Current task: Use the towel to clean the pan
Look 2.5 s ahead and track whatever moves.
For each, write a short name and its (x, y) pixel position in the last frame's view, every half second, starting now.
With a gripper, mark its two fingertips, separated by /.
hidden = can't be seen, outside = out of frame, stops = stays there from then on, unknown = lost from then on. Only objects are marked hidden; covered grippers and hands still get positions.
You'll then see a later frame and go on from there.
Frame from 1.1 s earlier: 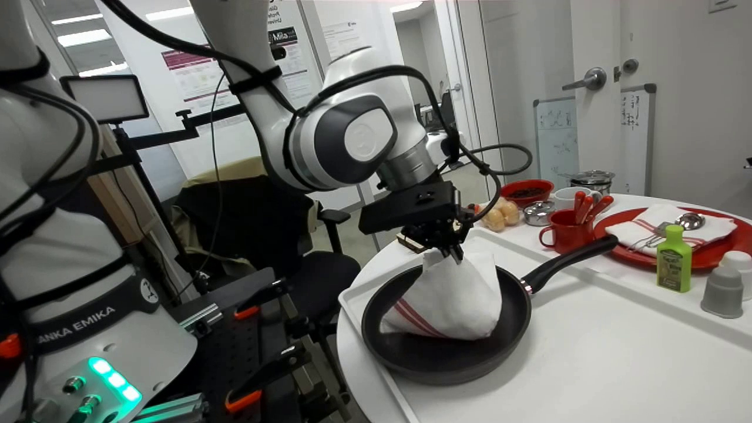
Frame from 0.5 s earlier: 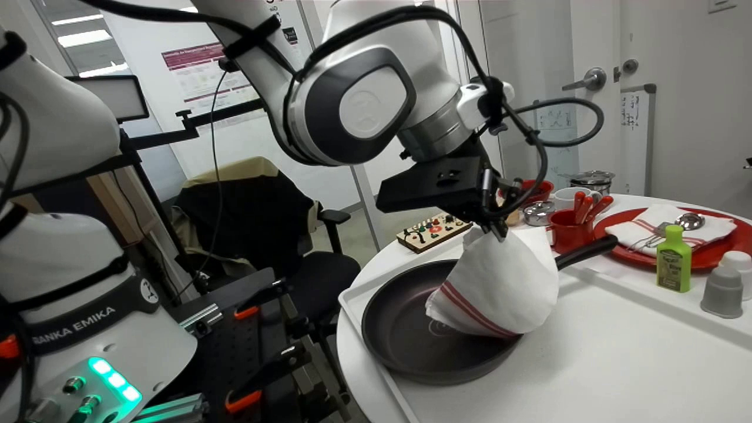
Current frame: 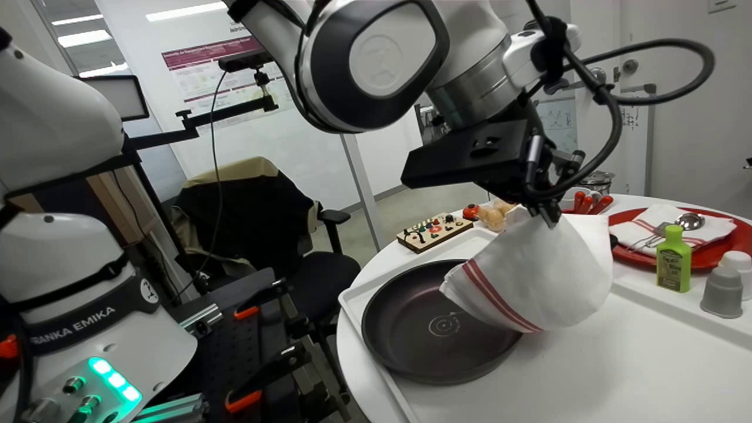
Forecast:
white towel with red stripes: (536, 274) (601, 306) (632, 349) (602, 363) (578, 385) (569, 394)
gripper: (554, 222)/(550, 222) (606, 232)/(601, 231) (637, 270)/(631, 269) (606, 303)/(601, 302) (609, 313)/(598, 310) (643, 318)/(582, 300)

